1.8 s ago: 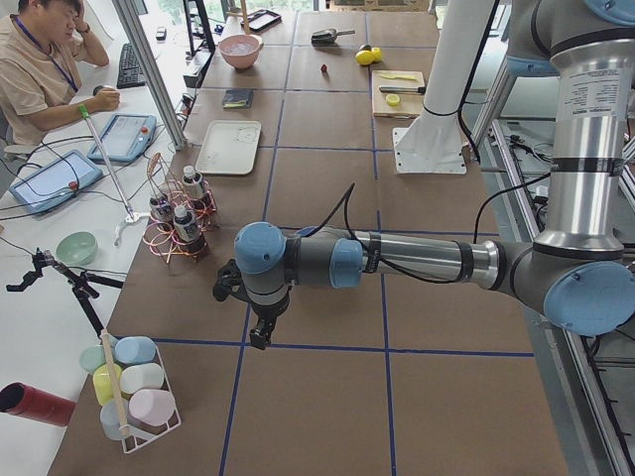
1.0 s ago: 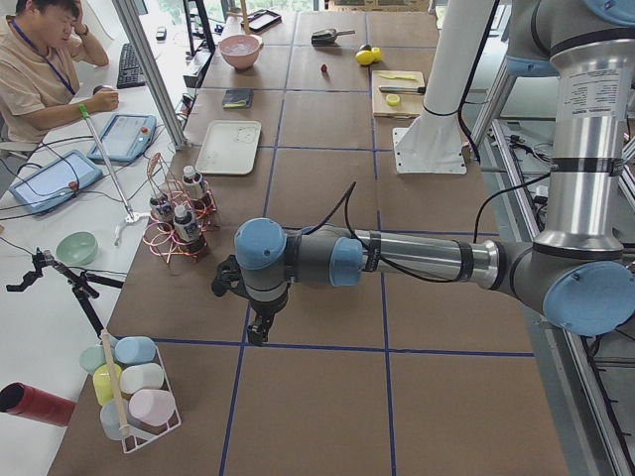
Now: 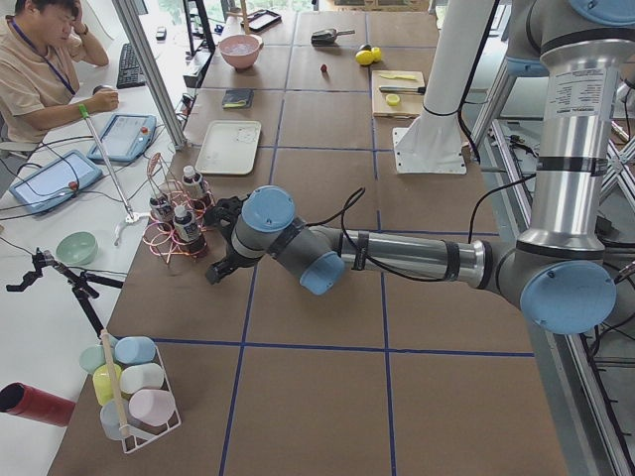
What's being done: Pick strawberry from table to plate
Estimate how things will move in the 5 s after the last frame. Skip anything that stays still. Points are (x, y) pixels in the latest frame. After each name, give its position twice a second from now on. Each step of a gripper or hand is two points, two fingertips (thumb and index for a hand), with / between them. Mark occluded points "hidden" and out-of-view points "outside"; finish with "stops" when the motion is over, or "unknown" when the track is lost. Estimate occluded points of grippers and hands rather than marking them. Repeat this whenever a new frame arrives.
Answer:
blue plate: (317, 248) (317, 248) (317, 248) (318, 244) (317, 236) (303, 199) (305, 176) (316, 160) (326, 147) stops
robot's left gripper: (218, 277)/(249, 259) (259, 272)/(279, 248) (287, 283)/(296, 261) (302, 277)/(306, 264) (307, 268)/(307, 267) (299, 234)/(299, 233) (290, 180)/(290, 180) (310, 165)/(310, 165) (317, 165)/(318, 164) (317, 164)/(318, 162) (295, 173)/(305, 156)

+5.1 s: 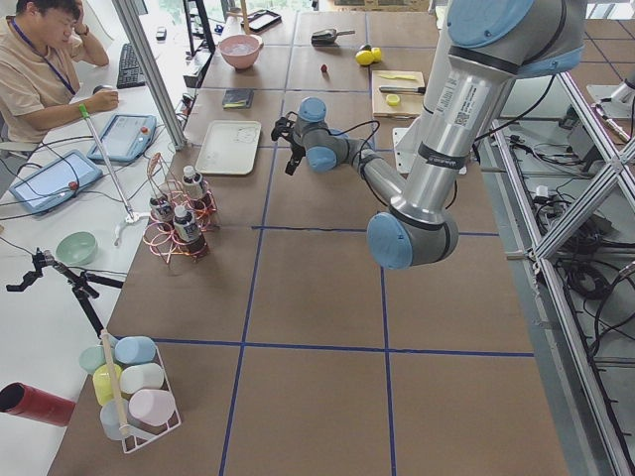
red strawberry: (323, 68) (323, 68) (323, 68) (323, 68) (323, 68) (321, 71) (316, 75) (311, 80) (313, 101) (317, 129) (320, 140)
robot's left gripper: (289, 175)/(300, 157) (229, 214)/(248, 197) (224, 296)/(242, 267) (251, 324)/(267, 291) stops
robot's right gripper: (313, 10)/(309, 3) (310, 17)/(305, 10) (310, 28)/(306, 22) (320, 47)/(318, 39) (327, 65)/(326, 56) (323, 74)/(321, 66) (322, 74)/(321, 71) (309, 86)/(308, 83) (307, 109)/(308, 105) (317, 137)/(318, 132) (321, 151)/(322, 146)

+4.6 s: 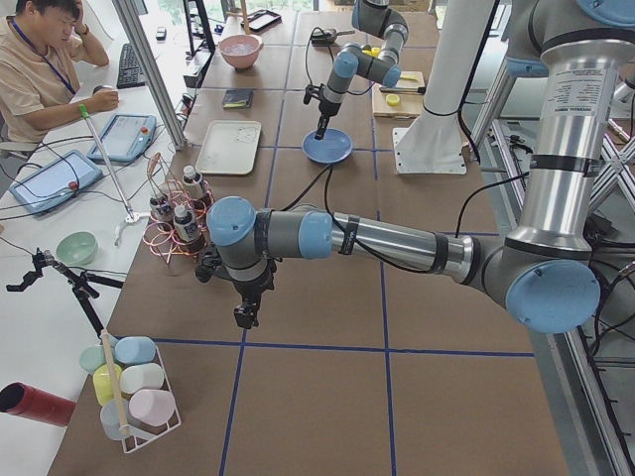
hand (person's right) on the left: (109, 90)/(118, 92) (109, 90)/(118, 92) (109, 90)/(118, 92) (109, 90)/(118, 92) (89, 71)/(98, 70) (58, 41)/(65, 35) (38, 23)/(45, 13) (38, 24)/(45, 14) stops
robot's right gripper: (318, 143)/(319, 138) (322, 151)/(323, 146) (323, 151)/(324, 145) (320, 146)/(322, 135) (293, 98)/(293, 85) (287, 43)/(286, 31) (306, 25)/(305, 14) (322, 10)/(319, 2) stops

